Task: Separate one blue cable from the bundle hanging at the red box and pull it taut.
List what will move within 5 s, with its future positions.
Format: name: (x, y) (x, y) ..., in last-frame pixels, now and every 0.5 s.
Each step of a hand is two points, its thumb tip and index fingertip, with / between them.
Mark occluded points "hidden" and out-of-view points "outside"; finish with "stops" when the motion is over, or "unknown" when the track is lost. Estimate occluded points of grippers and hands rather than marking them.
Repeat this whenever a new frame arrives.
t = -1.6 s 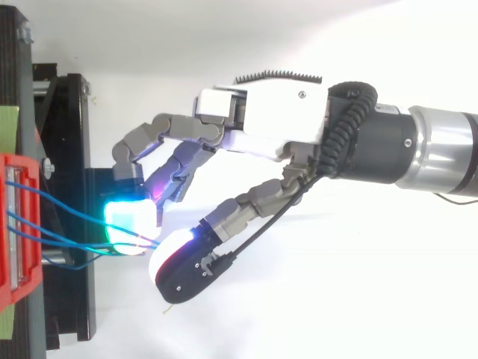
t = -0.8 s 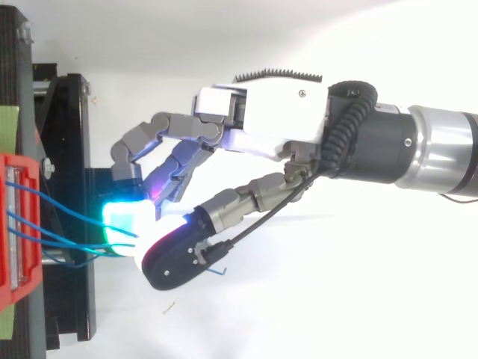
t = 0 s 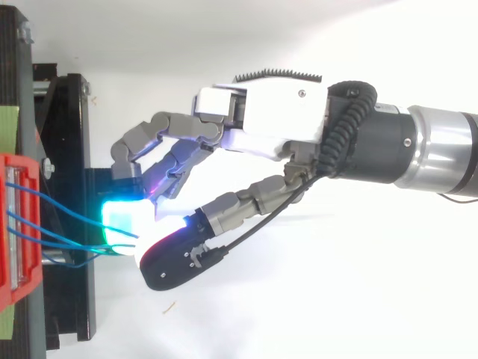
blue cable: (78, 247) (79, 247) (79, 247) (79, 246) (78, 244) (77, 241) (77, 239) (77, 240) (77, 241) (76, 238) (77, 237)
dark blue cable: (74, 266) (74, 266) (74, 267) (74, 267) (73, 260) (73, 258) stops
five-fingered robot hand: (141, 271)/(129, 251) (150, 280)/(130, 251) (158, 288)/(131, 251) (148, 280)/(133, 251) (140, 270)/(131, 247) (137, 264)/(129, 243) (135, 261)/(128, 242) (135, 259)/(127, 242) (133, 257)/(124, 242) (130, 249)/(119, 243) (129, 250)/(118, 243)

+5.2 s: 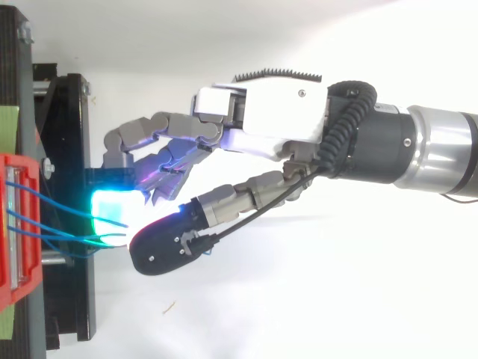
blue cable: (78, 212) (79, 213) (79, 211) (78, 212) (78, 214) (78, 217) (78, 219) (78, 222) (77, 228) (77, 234) (77, 232)
blue cable: (77, 238) (77, 247) (77, 242) (77, 239) (76, 239) (76, 239) (76, 239) (76, 241) (76, 247) (76, 254) (76, 254)
five-fingered robot hand: (131, 254)/(119, 243) (141, 272)/(125, 251) (133, 259)/(122, 244) (127, 252)/(117, 241) (125, 249)/(114, 240) (124, 247)/(111, 240) (125, 245)/(108, 238) (129, 249)/(108, 240) (130, 258)/(111, 246) (132, 267)/(114, 252) (132, 266)/(115, 253)

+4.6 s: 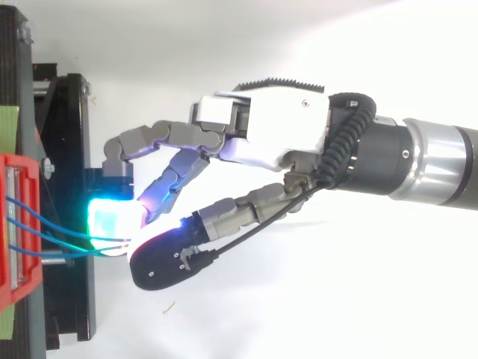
long blue cable with bent tip: (108, 255) (110, 256) (112, 257) (114, 258) (114, 259) (114, 260) (114, 264) (113, 266) (112, 264) stops
dark blue cable: (73, 251) (73, 253) (73, 256) (73, 257) (73, 257) (73, 257) (72, 268) (72, 271) (72, 263) (72, 258) (72, 263)
five-fingered robot hand: (132, 269)/(115, 253) (132, 265)/(115, 254) (133, 261)/(114, 254) (132, 257)/(114, 255) (126, 254)/(113, 256) (121, 252)/(112, 257) (136, 278)/(112, 261) (139, 286)/(112, 262) (125, 266)/(110, 258) (122, 261)/(110, 256) (134, 272)/(113, 262)

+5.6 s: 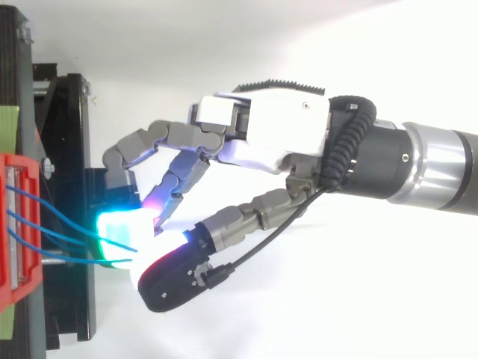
blue cable: (78, 228) (76, 235) (76, 230) (77, 230) (76, 234) (75, 238) (75, 235) (75, 233) (76, 231) (76, 229) (76, 234)
long blue cable with bent tip: (114, 250) (116, 251) (113, 252) (117, 251) (118, 250) (117, 248) (117, 245) (117, 246) (119, 246) (122, 244) (124, 244)
five-fingered robot hand: (138, 292)/(127, 265) (125, 268)/(116, 263) (123, 265)/(116, 260) (137, 286)/(123, 264) (139, 292)/(124, 266) (132, 285)/(121, 264) (128, 279)/(118, 260) (125, 276)/(117, 258) stops

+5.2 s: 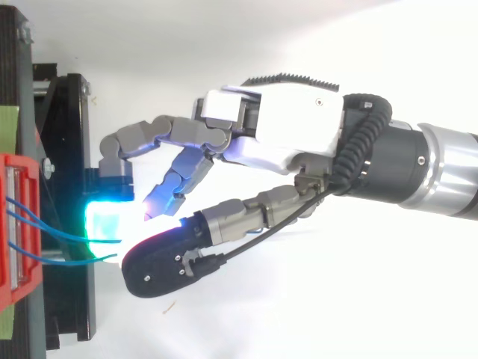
blue cable: (75, 237) (77, 227) (77, 225) (77, 223) (77, 222) (76, 223) (76, 224) (77, 224) (77, 225) (76, 234) (74, 240)
long blue cable with bent tip: (124, 244) (135, 254) (128, 253) (120, 252) (114, 252) (115, 252) (117, 251) (119, 251) (121, 252) (119, 253) (115, 252)
five-fingered robot hand: (124, 276)/(113, 258) (135, 285)/(116, 260) (134, 285)/(114, 258) (133, 285)/(111, 256) (131, 285)/(109, 255) (129, 279)/(108, 256) (130, 274)/(108, 256) (132, 272)/(110, 257) (135, 278)/(113, 260) (134, 297)/(114, 266) (127, 283)/(109, 266)

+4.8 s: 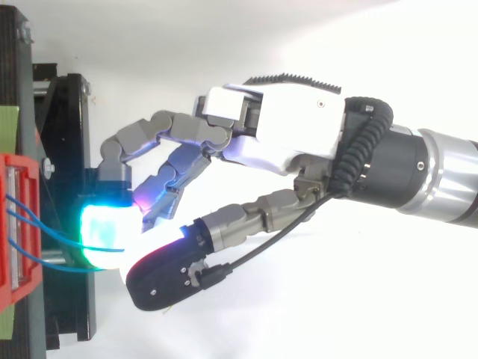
blue cable: (74, 244) (75, 234) (77, 229) (77, 229) (74, 242) (74, 240) (76, 215) (77, 207) (77, 211) (78, 216) (78, 221)
long blue cable with bent tip: (114, 251) (116, 254) (116, 251) (116, 250) (115, 250) (115, 246) (121, 237) (124, 236) (123, 239) (123, 243) (123, 246)
blue cable: (72, 269) (72, 267) (72, 267) (72, 271) (72, 272) (72, 267) (71, 252) (71, 247) (72, 249) (73, 251) (73, 255)
five-fingered robot hand: (128, 291)/(110, 266) (127, 272)/(108, 266) (136, 282)/(115, 266) (133, 300)/(121, 266) (127, 291)/(115, 267) (122, 276)/(111, 261) (121, 235)/(108, 242) (124, 222)/(111, 235) (130, 226)/(118, 237) (135, 230)/(125, 239) (138, 242)/(129, 247)

